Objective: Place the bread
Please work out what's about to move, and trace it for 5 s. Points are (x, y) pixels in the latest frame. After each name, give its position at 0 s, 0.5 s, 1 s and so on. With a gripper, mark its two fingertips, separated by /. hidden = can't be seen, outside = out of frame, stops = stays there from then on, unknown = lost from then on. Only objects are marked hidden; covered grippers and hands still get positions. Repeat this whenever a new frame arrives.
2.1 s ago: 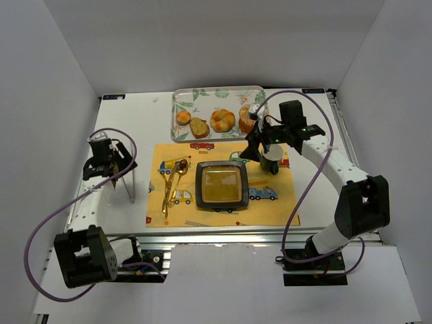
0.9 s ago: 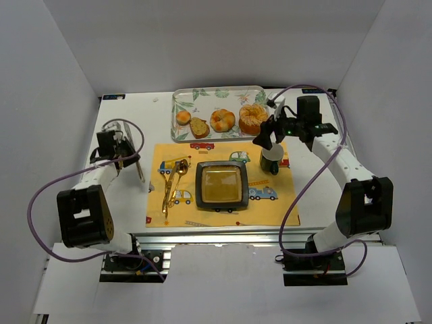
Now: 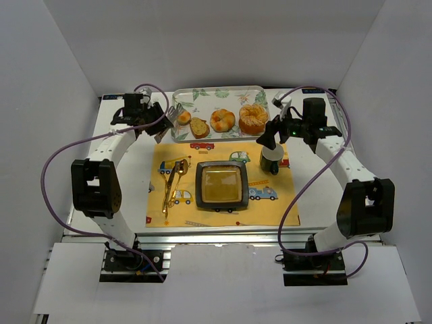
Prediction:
metal tongs: (169, 123) (169, 122) (170, 122) (173, 126) (175, 126) (175, 126) (176, 126) (176, 126) (189, 147) (205, 180) (203, 175)
small round bun: (183, 117) (183, 117) (183, 117) (184, 117) (184, 117) (184, 117) (186, 116) (189, 114) (206, 138) (228, 179) (227, 178)
robot's left gripper: (166, 129)/(173, 126) (165, 129)/(173, 126) (166, 129)/(175, 125) (168, 132)/(176, 128) (170, 133)/(179, 128) (173, 131)/(179, 127) (175, 133)/(179, 131) (170, 117)/(173, 115) (198, 171)/(201, 170) (202, 185)/(206, 184) (200, 182)/(207, 181)

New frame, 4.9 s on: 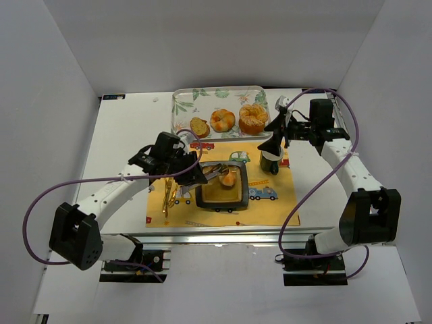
metal tongs: (205, 178) (195, 161) (185, 145) (180, 135) (181, 136) (182, 138) (182, 138) (179, 137) (189, 172) (189, 184) (183, 178)
bread slice: (199, 128) (199, 128) (199, 128) (199, 128) (199, 128) (199, 128) (199, 125) (200, 118) (217, 154) (217, 169) (213, 173)
robot's left gripper: (201, 183)/(207, 182) (201, 169)/(208, 168) (177, 141)/(182, 136) (177, 138)/(183, 133) (180, 144)/(186, 139) (183, 143)/(186, 141) (183, 137)/(185, 135) (181, 141)/(183, 140) (189, 181)/(191, 180) (189, 190)/(194, 186) (184, 181)/(190, 177)

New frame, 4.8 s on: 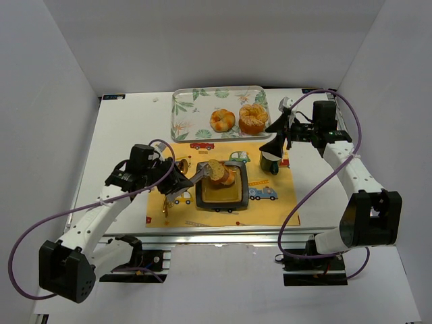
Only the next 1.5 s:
metal tongs: (189, 184) (168, 164) (139, 167) (129, 171)
bread slice: (217, 171) (205, 177) (202, 178) (202, 178)
robot's left gripper: (188, 189)/(193, 185) (178, 171)/(180, 169) (136, 169)/(138, 169) (123, 173)/(134, 171)

